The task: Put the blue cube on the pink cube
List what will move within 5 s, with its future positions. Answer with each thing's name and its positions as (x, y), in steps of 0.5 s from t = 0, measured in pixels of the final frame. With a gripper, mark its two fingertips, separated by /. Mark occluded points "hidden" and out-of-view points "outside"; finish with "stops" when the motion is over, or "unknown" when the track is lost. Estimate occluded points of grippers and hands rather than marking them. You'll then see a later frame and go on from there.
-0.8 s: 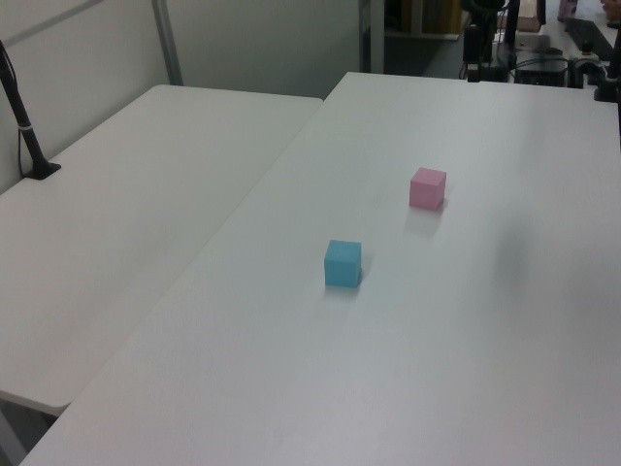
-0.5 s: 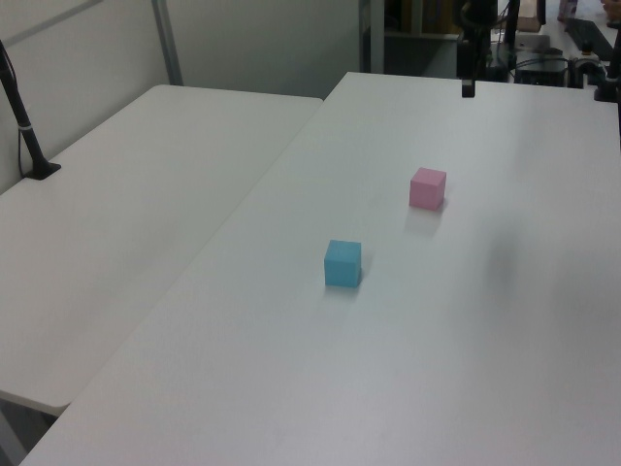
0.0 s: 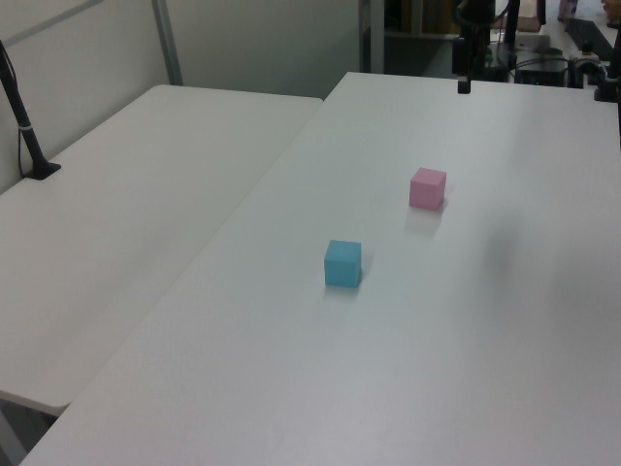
blue cube: (343, 263) (343, 263) (343, 263) (343, 263) (343, 263) (339, 257) (335, 210) (395, 138) (418, 141) (425, 153) (428, 157)
gripper: (478, 74)/(465, 93) (470, 69)/(456, 87) (453, 81)/(439, 99) (370, 173)/(357, 193) (350, 234)/(339, 261) (347, 250)/(337, 278) (336, 209)/(327, 226) (406, 119)/(395, 132) (423, 133)/(413, 147) (430, 147)/(421, 162) (432, 152)/(424, 166)

